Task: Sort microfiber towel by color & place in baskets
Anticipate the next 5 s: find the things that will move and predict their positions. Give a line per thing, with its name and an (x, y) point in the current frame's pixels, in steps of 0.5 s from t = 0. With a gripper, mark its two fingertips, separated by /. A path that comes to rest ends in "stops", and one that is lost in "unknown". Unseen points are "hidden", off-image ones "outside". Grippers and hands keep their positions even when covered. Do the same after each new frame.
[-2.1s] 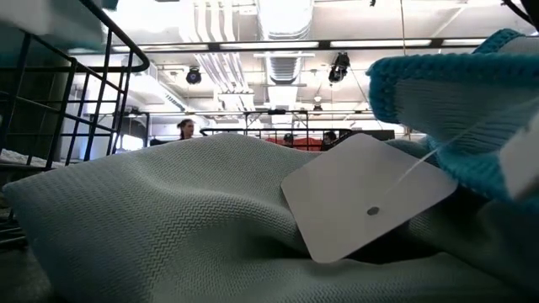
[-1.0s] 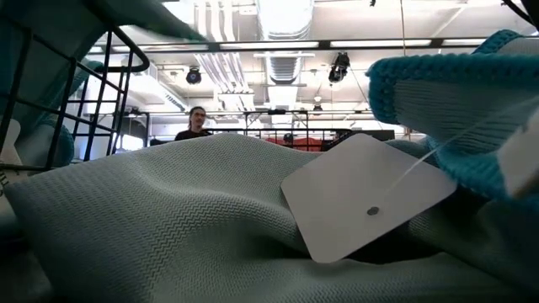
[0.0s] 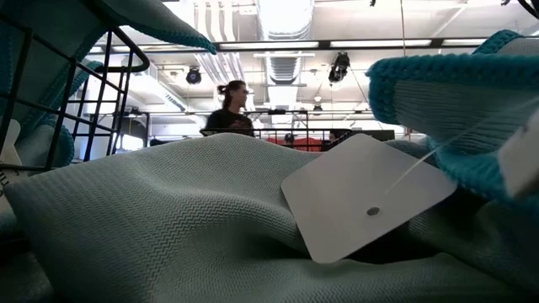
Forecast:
black robot gripper: outside (291, 19)/(295, 19) (291, 36)/(295, 36) (292, 87)/(299, 89) (293, 115)/(305, 118) (295, 137)/(312, 138) (296, 159)/(319, 159) (298, 175)/(320, 175) (300, 184)/(319, 184) (304, 189)/(316, 189) (307, 193)/(314, 193)

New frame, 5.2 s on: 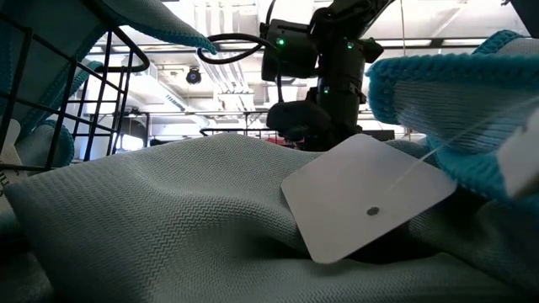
teal microfiber towel: hidden (299, 173) (285, 134) (264, 89) (245, 58) (230, 42) (162, 27) (111, 29) (111, 52) (105, 57) (99, 61)
black robot gripper: (308, 195)/(313, 195) (308, 162)/(313, 162) (293, 87)/(297, 88) (282, 35)/(286, 38) outside outside outside outside outside outside outside

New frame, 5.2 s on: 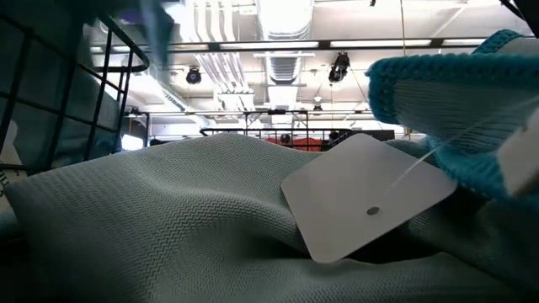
black robot gripper: outside outside outside outside outside outside outside outside (416, 34)/(424, 38) (435, 96)/(448, 100) (451, 137)/(477, 142)

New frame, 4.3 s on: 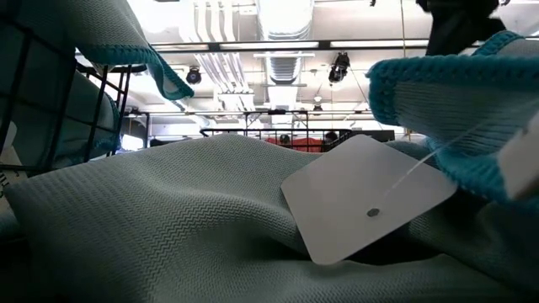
gray microfiber towel: hidden hidden hidden hidden hidden hidden hidden (421, 147) (404, 114) (374, 77) (341, 52)
black robot gripper: (424, 74)/(433, 78) (451, 128)/(472, 132) (451, 151)/(484, 156) (452, 170)/(475, 173) (454, 188)/(467, 190) (456, 192)/(463, 194) (453, 172)/(458, 173) (434, 118)/(440, 119) (401, 43)/(407, 45) outside outside

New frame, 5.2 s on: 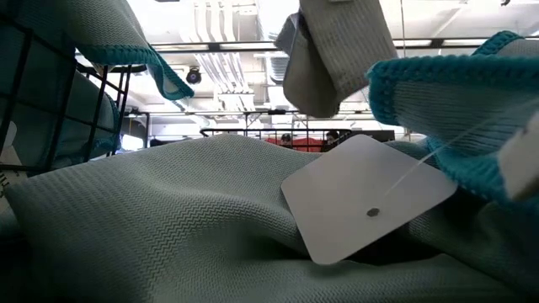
gray microfiber towel: (334, 40) (334, 15) (328, 40) (309, 62) (275, 82) (285, 82) (285, 88) (291, 103) (309, 119) (315, 138) (316, 141)
black robot gripper: outside outside outside outside (280, 4)/(285, 7) (280, 5)/(285, 8) (278, 6)/(290, 12) (285, 29)/(300, 34) (301, 58)/(315, 61) (311, 66)/(321, 72) (298, 33)/(305, 46)

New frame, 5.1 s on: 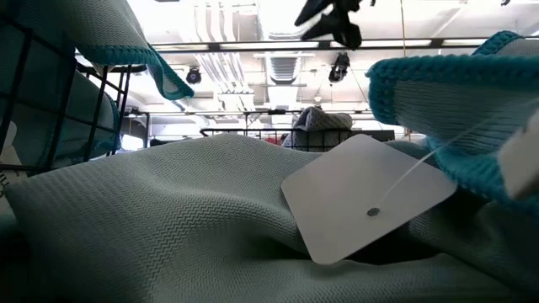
black robot gripper: (295, 25)/(301, 40) outside outside outside (483, 15)/(488, 15) (488, 46)/(496, 47) (493, 84)/(505, 88) (479, 146)/(501, 150) (473, 175)/(501, 179) (469, 188)/(497, 191) (463, 200)/(487, 202)

